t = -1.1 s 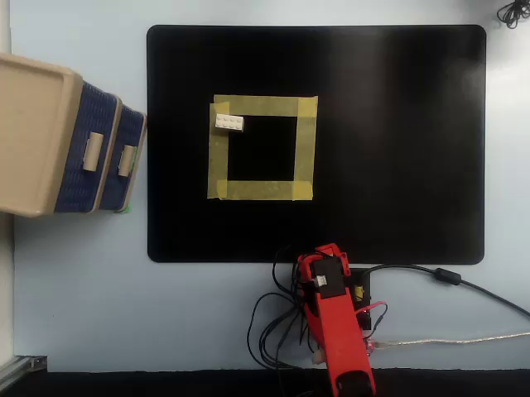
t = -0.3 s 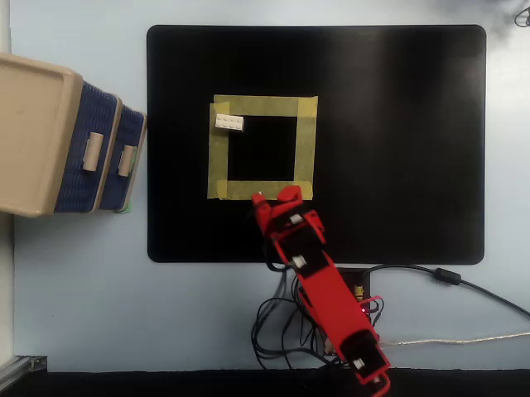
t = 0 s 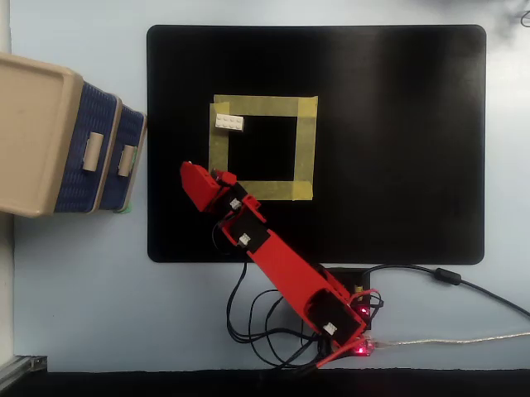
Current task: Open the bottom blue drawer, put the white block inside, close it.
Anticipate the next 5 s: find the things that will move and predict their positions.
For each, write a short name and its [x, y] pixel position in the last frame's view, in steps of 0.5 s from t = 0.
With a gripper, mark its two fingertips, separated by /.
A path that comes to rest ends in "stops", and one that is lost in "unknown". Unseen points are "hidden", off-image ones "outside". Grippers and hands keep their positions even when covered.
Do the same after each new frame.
blue drawer with beige handle: [91, 152] [91, 152] [91, 152] [102, 155] [145, 165] stops
red robot gripper: [185, 163]/[214, 172] [148, 166]/[175, 169] [124, 161]/[149, 164] [130, 155]/[142, 160] [181, 167]/[195, 173] [203, 161]/[231, 175] [225, 104]/[233, 136] [231, 112]/[239, 143] [227, 114]/[234, 139] [229, 116]/[228, 130] [216, 93]/[222, 108]

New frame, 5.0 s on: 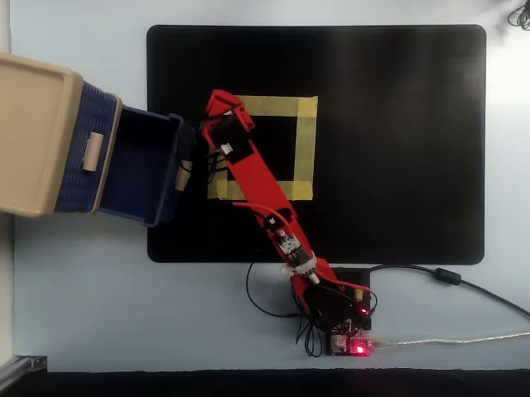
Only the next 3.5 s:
blue drawer with beige handle: [145, 165] [145, 165] [145, 165] [145, 165] [128, 160] [91, 152] stops
white block: hidden [132, 172] [142, 166] [151, 167] [133, 162] hidden hidden hidden
red robot gripper: [216, 93]/[222, 108] [121, 177]/[144, 170] [130, 167]/[151, 165] [165, 161]/[182, 165] [156, 170]/[168, 168] [130, 165]/[140, 165] [278, 221]/[289, 219] [312, 260]/[322, 257]

